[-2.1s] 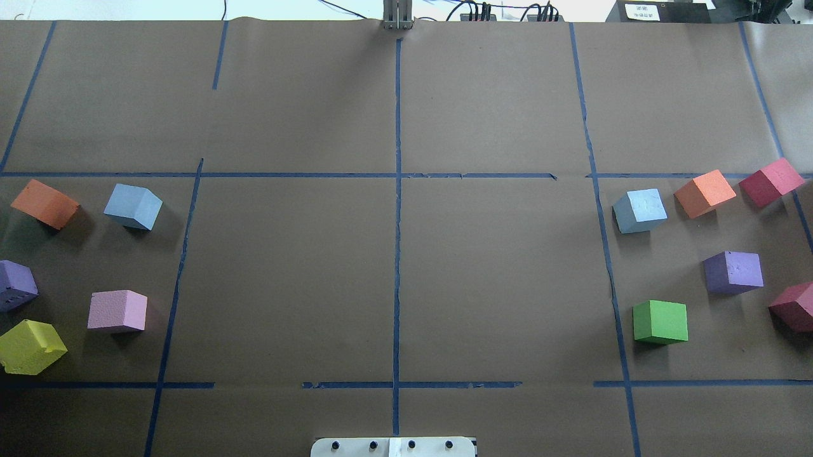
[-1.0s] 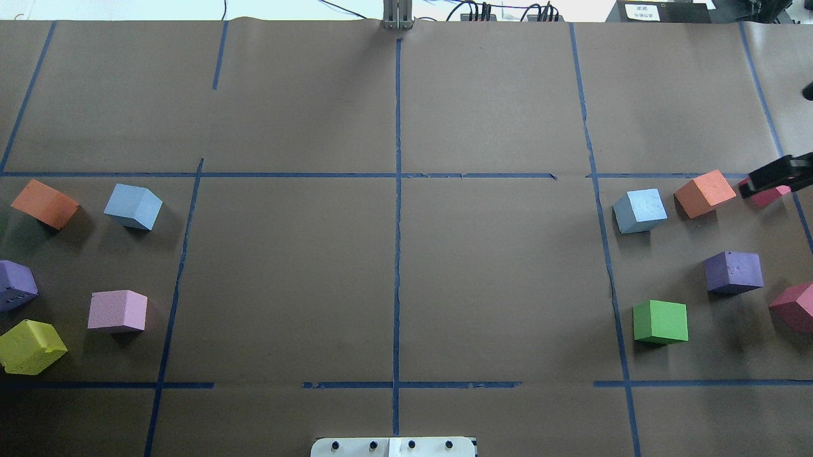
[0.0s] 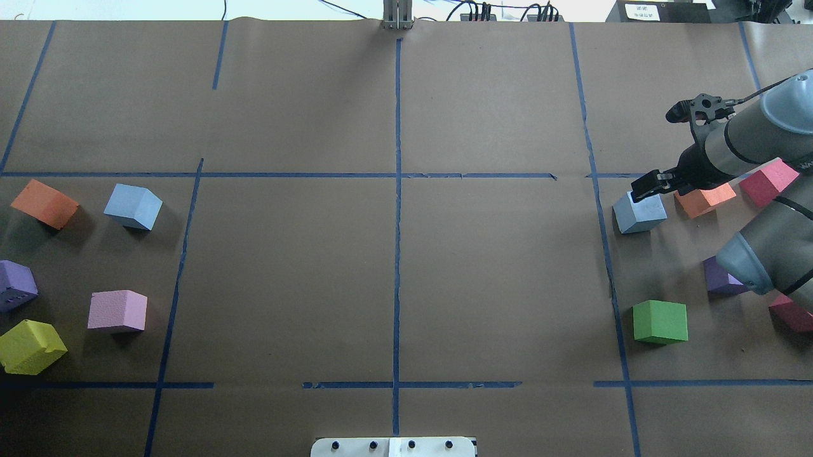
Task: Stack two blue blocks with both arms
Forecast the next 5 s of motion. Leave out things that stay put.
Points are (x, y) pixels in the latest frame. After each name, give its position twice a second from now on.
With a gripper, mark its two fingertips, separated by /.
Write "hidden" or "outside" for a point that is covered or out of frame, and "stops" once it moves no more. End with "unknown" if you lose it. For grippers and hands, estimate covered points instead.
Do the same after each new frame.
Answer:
light blue block: (640, 211) (640, 211) (640, 211) (617, 205) (583, 198) (471, 197) (403, 206) (394, 211) stops
robot's right gripper: (633, 197)/(675, 190) (627, 203)/(668, 197) (623, 216)/(664, 208) (620, 216)/(649, 211) (566, 201)/(592, 199) (450, 196)/(477, 198) (386, 207)/(414, 212) (374, 213)/(413, 218) (371, 194)/(419, 200) (437, 151)/(491, 152) (602, 135)/(653, 125)

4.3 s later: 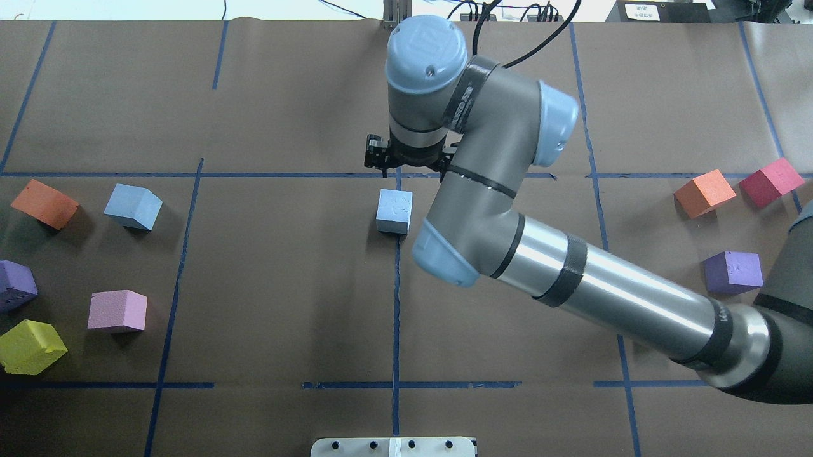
robot's left gripper: outside outside outside outside outside outside/(20, 175) (86, 185)/(127, 198) (104, 204)/(147, 214) (100, 196)/(144, 206) (111, 200)/(154, 211) (125, 202)/(159, 211)
robot's right gripper: (389, 173)/(440, 177) (522, 136)/(576, 131) (686, 146)/(734, 131) outside outside stops

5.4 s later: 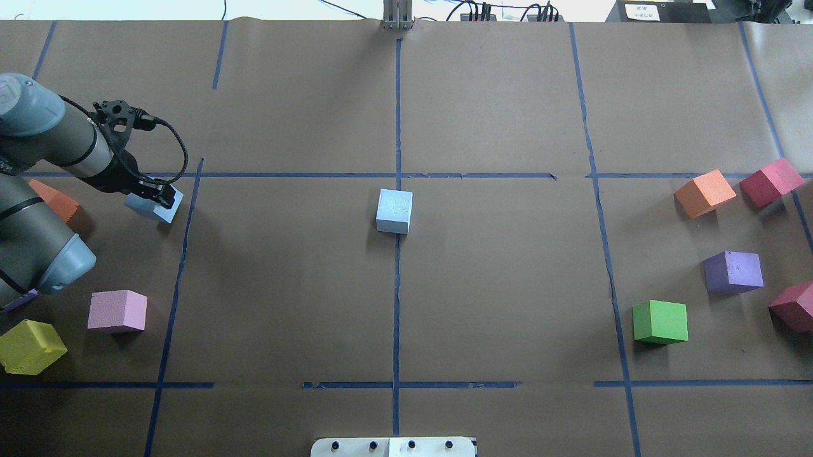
light blue block: (154, 201) (235, 183) (338, 186) (402, 194) (407, 197) (398, 194) (392, 194) stops
robot's left gripper: (145, 194)/(170, 201) (222, 176)/(248, 180) (338, 179)/(366, 179) (399, 198)/(427, 199) (395, 196)/(423, 198) (385, 188)/(413, 191) (378, 190)/(406, 194) (377, 191)/(406, 195) (369, 187)/(416, 193) (358, 166)/(409, 170) (224, 151)/(274, 165)

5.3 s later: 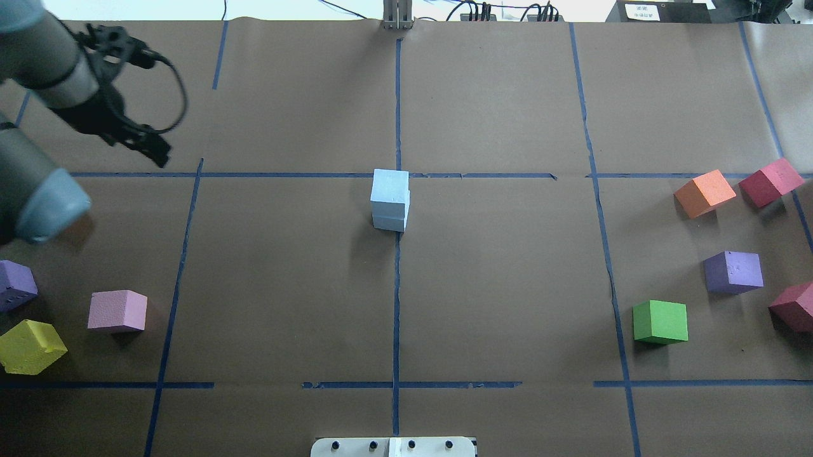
robot's left gripper: (114, 140)/(161, 160) outside outside outside outside outside stops

